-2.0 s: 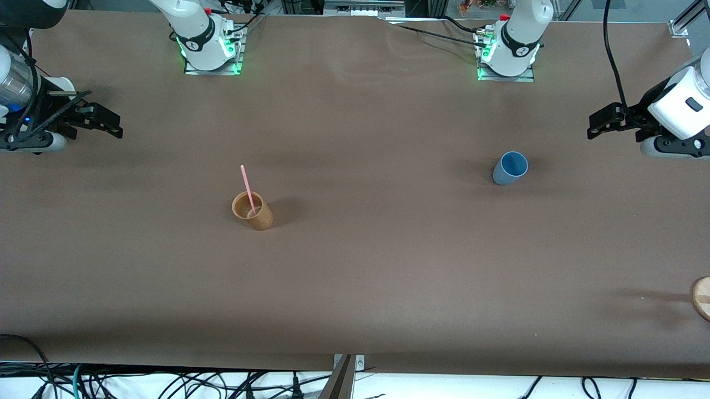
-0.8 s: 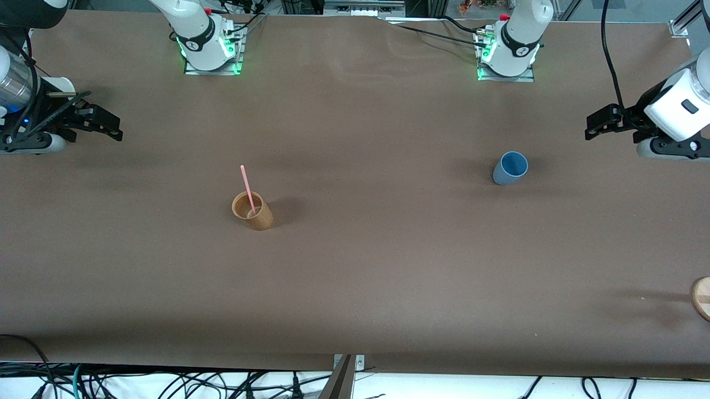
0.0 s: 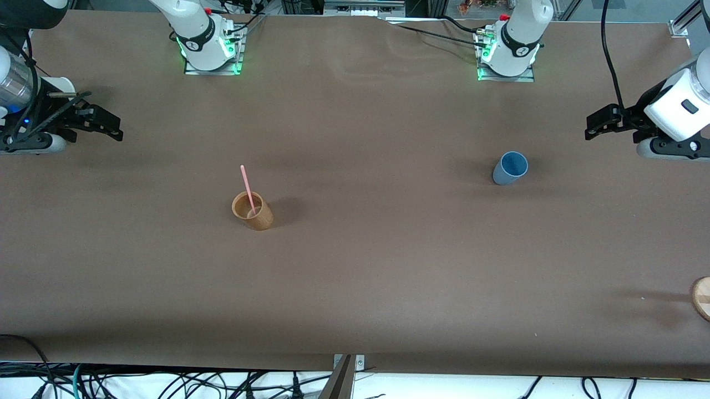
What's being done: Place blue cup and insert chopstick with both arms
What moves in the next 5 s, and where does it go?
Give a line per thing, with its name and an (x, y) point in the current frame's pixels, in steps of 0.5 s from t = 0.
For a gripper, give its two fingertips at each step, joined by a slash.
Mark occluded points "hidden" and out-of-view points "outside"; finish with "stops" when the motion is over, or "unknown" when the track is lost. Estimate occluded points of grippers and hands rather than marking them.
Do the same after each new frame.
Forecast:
robot's left gripper: (588, 135)/(632, 139) (588, 135)/(632, 139) (588, 135)/(633, 139) (589, 137)/(634, 139) (579, 151)/(621, 153) (547, 174)/(583, 176) (529, 172)/(561, 174) (521, 171)/(551, 173) (514, 166)/(543, 169) (511, 165)/(540, 167) (517, 168)/(529, 169)

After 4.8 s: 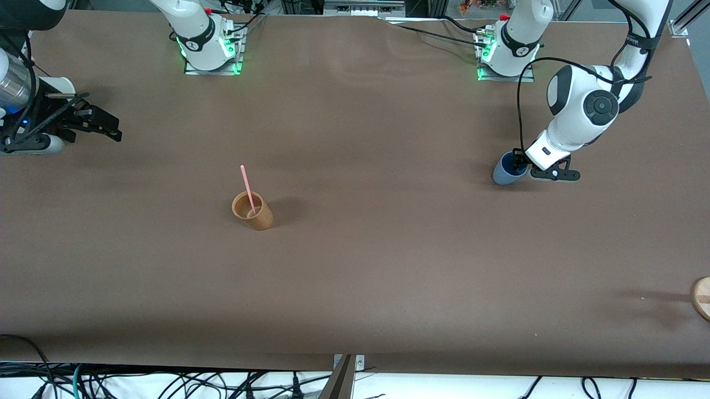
blue cup: (510, 168) (492, 174) (473, 180) (439, 185) (382, 187) hidden hidden (346, 192) stops
robot's left gripper: (514, 167)/(533, 168) (522, 168)/(524, 169) (515, 180)/(517, 180) (454, 183)/(456, 183) (379, 185)/(380, 185) (357, 188)/(358, 188) (350, 190)/(361, 188) (345, 193)/(376, 190) (386, 196)/(424, 192) (465, 184)/(507, 182) (560, 162)/(604, 165)
robot's right gripper: (76, 138)/(118, 137) (76, 138)/(118, 137) (76, 138)/(118, 137) (76, 138)/(118, 137) (76, 138)/(118, 137) (76, 138)/(118, 137) (76, 138)/(118, 137) (78, 139)/(120, 138) (78, 139)/(120, 138) (106, 146)/(146, 144) (177, 162)/(213, 160)

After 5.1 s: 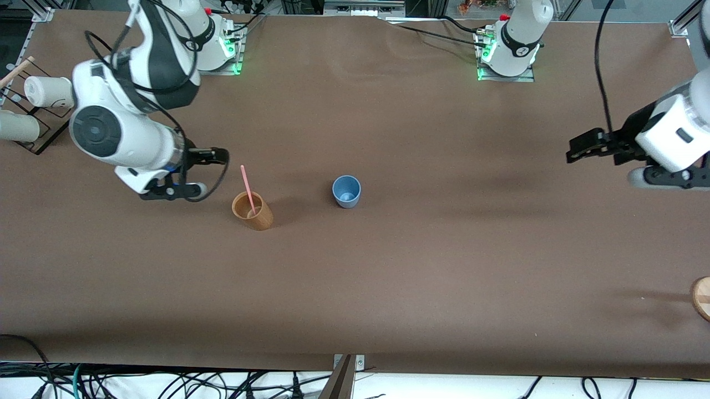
pink chopstick: (248, 192) (248, 192) (248, 192) (248, 192) (249, 191) (248, 189) (253, 172) (297, 149) (342, 150) (348, 162) (346, 169)
robot's left gripper: (569, 158)/(613, 160) (594, 142)/(636, 141) (587, 134)/(630, 135) (588, 136)/(631, 138) (585, 140)/(628, 142) stops
robot's right gripper: (185, 162)/(220, 160) (214, 169)/(246, 167) (226, 176)/(252, 174) (238, 179)/(253, 178) (245, 179)/(248, 179) (243, 178)/(246, 177) (231, 154)/(234, 154) (294, 125)/(298, 125) (346, 124)/(349, 124) (343, 139)/(346, 139) (322, 151)/(341, 153)

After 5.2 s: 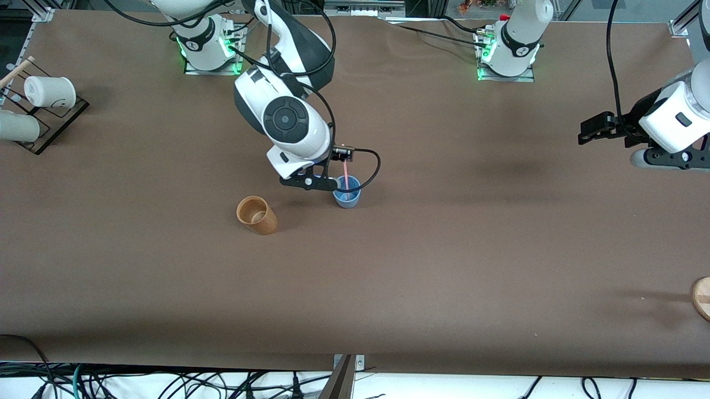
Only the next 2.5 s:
robot's right gripper: (315, 154)/(341, 158) (244, 184)/(282, 189) (152, 192)/(195, 191) (91, 157)/(134, 155) (89, 151)/(130, 150) (89, 150)/(130, 150)

